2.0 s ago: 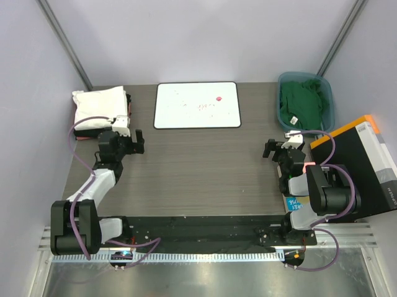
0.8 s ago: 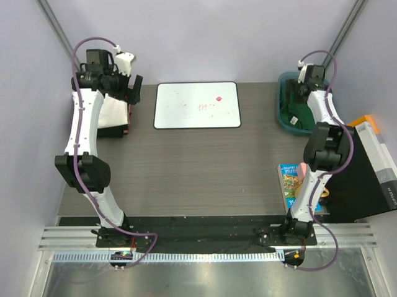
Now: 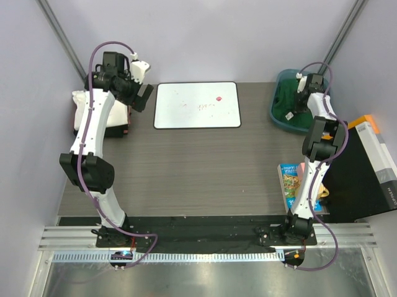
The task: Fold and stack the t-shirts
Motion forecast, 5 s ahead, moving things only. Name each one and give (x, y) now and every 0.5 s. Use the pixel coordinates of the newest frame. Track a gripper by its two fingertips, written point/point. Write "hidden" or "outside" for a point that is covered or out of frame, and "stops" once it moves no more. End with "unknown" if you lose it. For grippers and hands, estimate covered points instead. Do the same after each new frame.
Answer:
green t-shirt: (298, 103) (295, 85) (277, 82) (263, 95) (243, 92) (218, 103) (221, 138) (225, 139) stops
robot's left gripper: (126, 97)/(145, 108) (132, 97)/(151, 107) (136, 98)/(155, 107) (137, 96)/(156, 104) (136, 106)/(155, 114) (134, 103)/(154, 111) (137, 107)/(155, 115) (150, 144)/(159, 160) (151, 135)/(154, 153) (155, 135)/(154, 143) (155, 137)/(155, 137)
robot's right gripper: (296, 112)/(296, 112) (315, 48)/(315, 48) (259, 28)/(259, 28) (272, 39)/(272, 39) (229, 31)/(229, 31) outside (253, 147)/(259, 128) (232, 120)/(239, 98) (231, 124)/(239, 102) (230, 125)/(238, 103) (216, 163)/(220, 142)

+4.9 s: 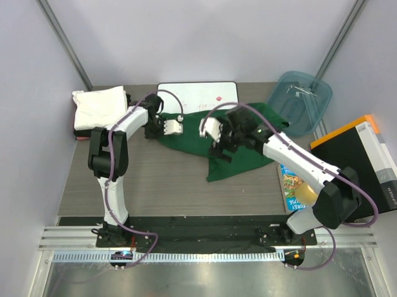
green t-shirt: (227, 138) (228, 137) (228, 135) (224, 129) (222, 129) stops
robot's left gripper: (155, 138)/(155, 138) (154, 133)/(154, 133) (151, 131)/(151, 131) (147, 127)/(147, 127) (138, 128)/(138, 128) (144, 135)/(144, 135) (145, 140)/(145, 140) (146, 140)/(146, 140) stops
robot's right gripper: (217, 157)/(222, 136) (214, 185)/(214, 166) (211, 175)/(211, 174) (222, 153)/(222, 153) (247, 139)/(247, 139) (217, 125)/(221, 105) (215, 145)/(225, 131) (204, 153)/(214, 141) (201, 160)/(209, 146) (202, 155)/(205, 150) (205, 155)/(205, 155)

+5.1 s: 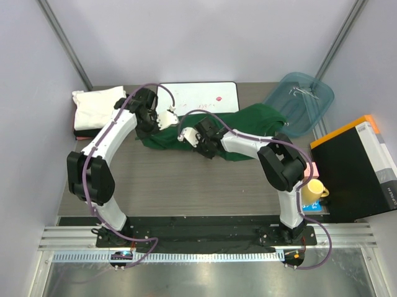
green t-shirt: (220, 132) (220, 132) (220, 132) (221, 131) (220, 130) (218, 129) (222, 117) (223, 114) (217, 137) (201, 104) (193, 95)
robot's left gripper: (147, 137)/(147, 137) (149, 134)/(149, 134) (148, 134)/(148, 134) (148, 133)/(148, 133) (149, 125)/(149, 125) (146, 124)/(146, 124) (138, 112)/(138, 112) (120, 101)/(120, 101) (114, 104)/(114, 104) (118, 71)/(118, 71) (82, 64)/(82, 64)
robot's right gripper: (205, 155)/(205, 155) (204, 158)/(208, 148) (202, 150)/(202, 149) (207, 144)/(207, 144) (217, 123)/(217, 123) (240, 110)/(240, 110) (279, 72)/(279, 72) (304, 73)/(304, 73) (314, 47)/(314, 47) (272, 39)/(272, 39) (312, 30)/(312, 30)

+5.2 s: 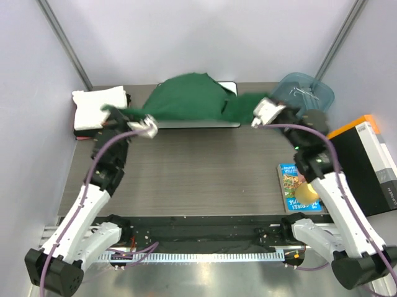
green t-shirt: (193, 101) (197, 143) (197, 144) (197, 143) (197, 140) (197, 138) stops
robot's left gripper: (115, 108)/(115, 108) (133, 174)/(133, 174) (131, 187)/(131, 187) (131, 184)/(131, 184) (132, 174)/(132, 174) (134, 159)/(134, 159) (132, 152)/(132, 152) (131, 140)/(126, 160) (130, 136)/(126, 157) (129, 138)/(125, 158) (130, 133)/(126, 154)
robot's right gripper: (271, 98)/(271, 98) (268, 175)/(268, 175) (271, 185)/(271, 185) (265, 164)/(265, 164) (257, 138)/(257, 138) (253, 128)/(253, 128) (250, 118)/(250, 118) (257, 119)/(268, 101) (259, 111)/(260, 111) (251, 97)/(251, 97) (263, 112)/(263, 112)

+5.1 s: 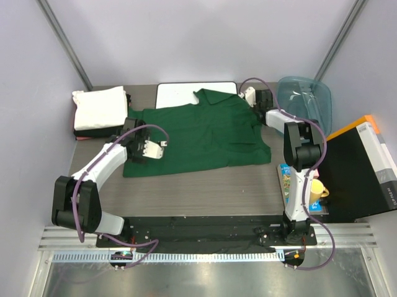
green t-shirt: (197, 135) (197, 135) (197, 135) (197, 135) (197, 135) (197, 135) (197, 135) (198, 128) (203, 122) (208, 127) (211, 87)
robot's left gripper: (130, 132)/(126, 153) (130, 134)/(128, 155) (129, 143)/(131, 165) (135, 174)/(129, 195) (136, 167)/(131, 186) (135, 172)/(132, 185) (134, 174)/(134, 175) (135, 155)/(135, 155) (131, 127)/(131, 127) (107, 99)/(107, 99) (121, 66)/(121, 66)
robot's right gripper: (268, 112)/(268, 112) (278, 105)/(278, 105) (263, 145)/(268, 125) (261, 173)/(259, 153) (257, 171)/(255, 153) (253, 160)/(251, 141) (254, 156)/(253, 151) (257, 139)/(257, 139) (269, 109)/(269, 109) (298, 80)/(298, 80) (285, 61)/(285, 61)

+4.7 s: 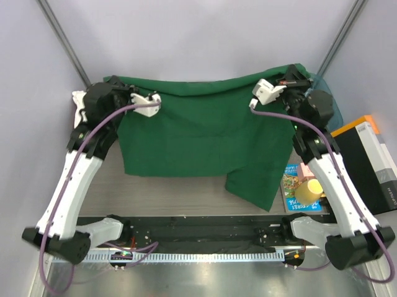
green t-shirt: (210, 131) (211, 63) (205, 124) (207, 155) (207, 162) (207, 166) stops
robot's left gripper: (115, 78)/(115, 78) (113, 39)/(113, 39) (132, 145)/(132, 145) (133, 182)/(133, 183) (131, 179)/(122, 191) (143, 132)/(141, 146) (145, 127)/(143, 139) (140, 146)/(134, 159) (141, 156)/(134, 168) (141, 160)/(134, 171) (140, 166)/(136, 172)
robot's right gripper: (291, 65)/(291, 65) (300, 35)/(300, 35) (273, 143)/(273, 143) (277, 185)/(275, 180) (284, 188)/(279, 171) (262, 136)/(270, 124) (267, 129)/(277, 121) (255, 159)/(257, 149) (257, 168)/(257, 160) stops

